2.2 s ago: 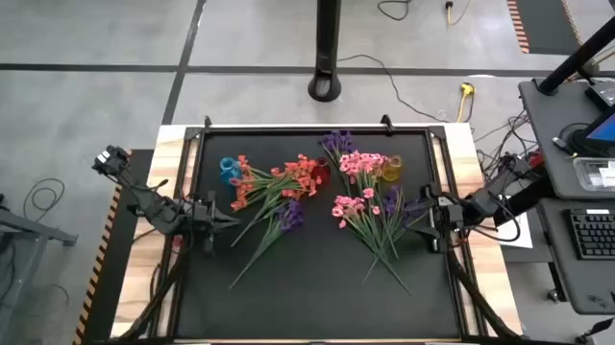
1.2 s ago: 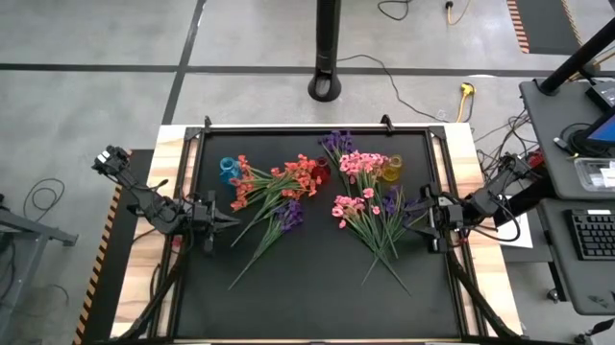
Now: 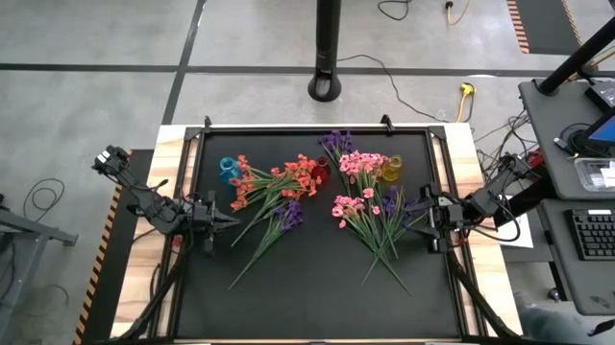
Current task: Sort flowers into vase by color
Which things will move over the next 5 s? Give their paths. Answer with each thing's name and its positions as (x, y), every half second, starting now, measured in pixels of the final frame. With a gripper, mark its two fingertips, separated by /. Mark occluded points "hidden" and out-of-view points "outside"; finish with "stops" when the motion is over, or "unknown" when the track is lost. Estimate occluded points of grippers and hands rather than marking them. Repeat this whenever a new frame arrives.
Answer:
left gripper: (240, 220)/(240, 222) (240, 220)/(240, 222) (240, 220)/(240, 222) (240, 220)/(240, 222) (240, 220)/(240, 222) (240, 220)/(240, 222) (226, 198)/(226, 200) (222, 192)/(222, 194) (231, 197)/(231, 200) (243, 216)/(243, 218) (249, 217)/(249, 219)
right gripper: (403, 226)/(403, 208) (403, 226)/(403, 208) (403, 226)/(403, 208) (403, 226)/(403, 208) (403, 226)/(403, 208) (403, 226)/(403, 208) (404, 214)/(404, 198) (400, 199)/(402, 187) (394, 200)/(396, 189) (374, 209)/(380, 197) (365, 220)/(372, 206)

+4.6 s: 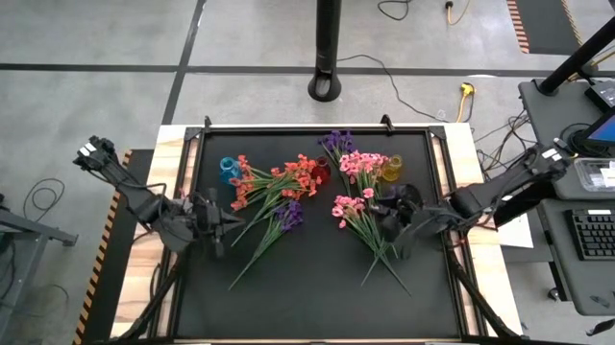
pink flower bunch: (362, 222) (362, 222) (362, 222) (362, 222) (362, 222) (362, 222) (359, 223) (354, 221) (344, 207) (347, 180) (351, 154)
left gripper: (245, 220)/(245, 222) (250, 216)/(250, 218) (249, 207)/(253, 218) (250, 200)/(258, 218) stops
right gripper: (370, 211)/(376, 199) (364, 222)/(372, 208) (359, 228)/(370, 213) (355, 230)/(370, 215) (357, 234)/(373, 220) (363, 236)/(371, 229) (364, 235)/(369, 231) (362, 233)/(366, 230) (357, 218)/(359, 215) (351, 195)/(353, 192) (345, 173)/(347, 170)

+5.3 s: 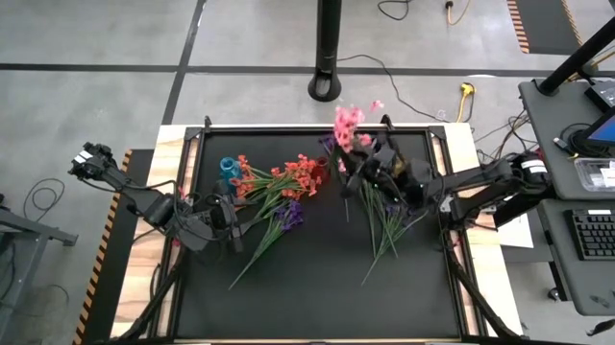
pink flower bunch: (353, 138) (356, 116) (345, 120) (338, 125) (342, 129) (350, 134) (361, 141) (369, 143) stops
left gripper: (255, 202)/(262, 219) (255, 202)/(262, 219) (255, 202)/(262, 219) (255, 202)/(262, 219) (254, 202)/(262, 219) (254, 202)/(261, 219) (254, 201)/(261, 219) (254, 201)/(261, 218) (254, 201)/(261, 218) (250, 211)/(263, 227) (250, 221)/(267, 235)
right gripper: (341, 159)/(343, 156) (344, 137)/(347, 134) (337, 138)/(339, 135) (331, 142)/(334, 140) (337, 146)/(340, 143) (347, 149)/(350, 146) (364, 151)/(367, 149) (372, 154)/(377, 151) (367, 160)/(382, 154) (368, 186)/(386, 181) (368, 199)/(386, 194)

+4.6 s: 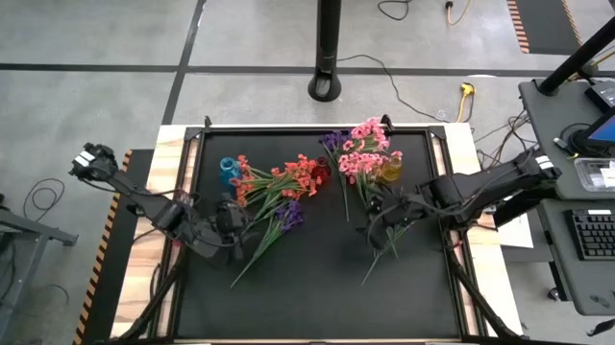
purple flower bunch: (277, 230) (277, 230) (277, 230) (278, 232) (279, 233) (264, 203) (250, 174) (231, 143) (206, 109) (210, 110) (214, 107)
orange flower bunch: (288, 188) (288, 188) (288, 188) (289, 189) (291, 194) (291, 197) stops
left gripper: (249, 214)/(263, 229) (250, 223)/(268, 237) (252, 234)/(270, 245) (258, 244)/(264, 249) (256, 240)/(260, 243) (247, 216)/(250, 219) (237, 192)/(239, 195) (225, 167)/(228, 170) (212, 140)/(215, 143) (215, 138)/(218, 141) (220, 135)/(223, 138)
right gripper: (369, 193)/(386, 188) (368, 200)/(386, 196) (367, 206)/(386, 202) (367, 206)/(386, 202) (367, 206)/(386, 202) (366, 206)/(385, 202) (366, 205)/(385, 201) (364, 205)/(383, 201) (359, 204)/(379, 200) stops

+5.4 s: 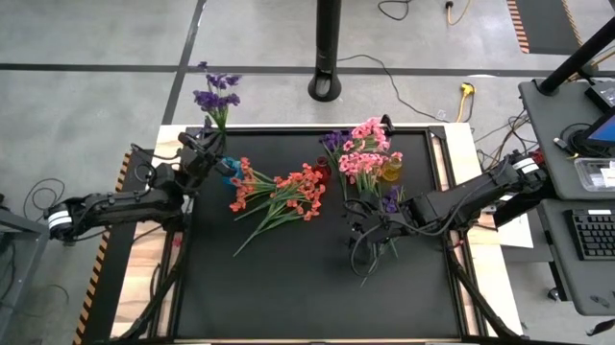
purple flower bunch: (218, 106) (220, 105) (228, 115) (231, 125) (234, 134) (239, 140) (239, 138) stops
left gripper: (222, 134)/(225, 137) (223, 132)/(226, 135) (221, 128)/(232, 137) (220, 132)/(235, 145) (221, 138)/(237, 153) (226, 148)/(239, 162) (230, 163)/(239, 179) (233, 178)/(238, 196) (236, 195)/(238, 214) (241, 210)/(246, 230) (246, 213)/(255, 232)

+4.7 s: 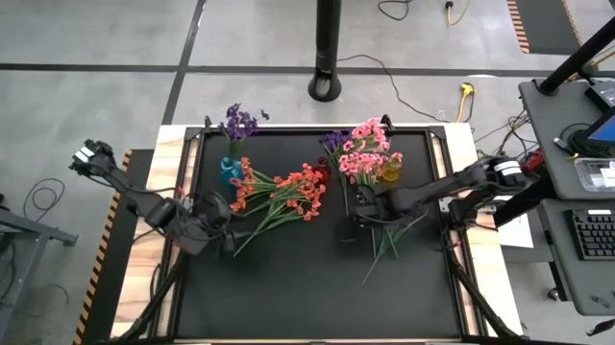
pink flower bunch: (366, 180) (366, 180) (365, 181) (361, 180) (361, 186) (328, 204) (297, 222) (303, 221) (303, 218) (306, 216) (310, 214)
left gripper: (244, 215)/(251, 235) (248, 212)/(258, 230) (248, 214)/(259, 231) (251, 216)/(263, 234) (262, 223)/(270, 242) (277, 234)/(281, 255) (291, 235)/(294, 258) (296, 232)/(300, 253) (296, 239)/(298, 247) (295, 240)/(296, 243) (294, 237)/(295, 240)
right gripper: (353, 202)/(371, 194) (357, 203)/(376, 196) (365, 202)/(370, 199) (367, 196)/(371, 193) (373, 199)/(376, 196) (346, 220)/(348, 217) (307, 235)/(307, 232) (302, 233)/(302, 230) (301, 231)/(301, 228) (302, 230)/(303, 220) (305, 228)/(307, 210)

